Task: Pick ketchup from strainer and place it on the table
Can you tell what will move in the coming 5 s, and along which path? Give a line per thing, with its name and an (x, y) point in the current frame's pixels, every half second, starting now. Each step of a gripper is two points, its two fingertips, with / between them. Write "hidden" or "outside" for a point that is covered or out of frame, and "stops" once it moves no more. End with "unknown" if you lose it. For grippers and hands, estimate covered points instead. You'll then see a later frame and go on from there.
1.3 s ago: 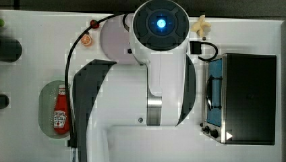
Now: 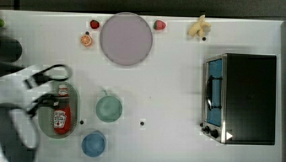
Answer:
red ketchup bottle: (62, 111) (62, 111) (62, 111) (62, 111) (62, 110) (61, 110) (57, 104) (52, 97) (47, 90) hidden hidden
gripper: (63, 99)/(34, 93) (39, 120)/(12, 121) (52, 112)/(29, 112) (67, 118)/(47, 117) (66, 116)/(48, 115) (65, 116)/(51, 114) (46, 121)/(32, 118) (26, 120)/(8, 117) (52, 97)/(32, 92) (117, 75)/(102, 64) (156, 81)/(143, 71)

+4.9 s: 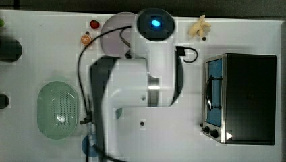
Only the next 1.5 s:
gripper: (150, 79)/(136, 68) (164, 88)/(152, 78) (160, 96)/(149, 88) (162, 100)/(146, 89)

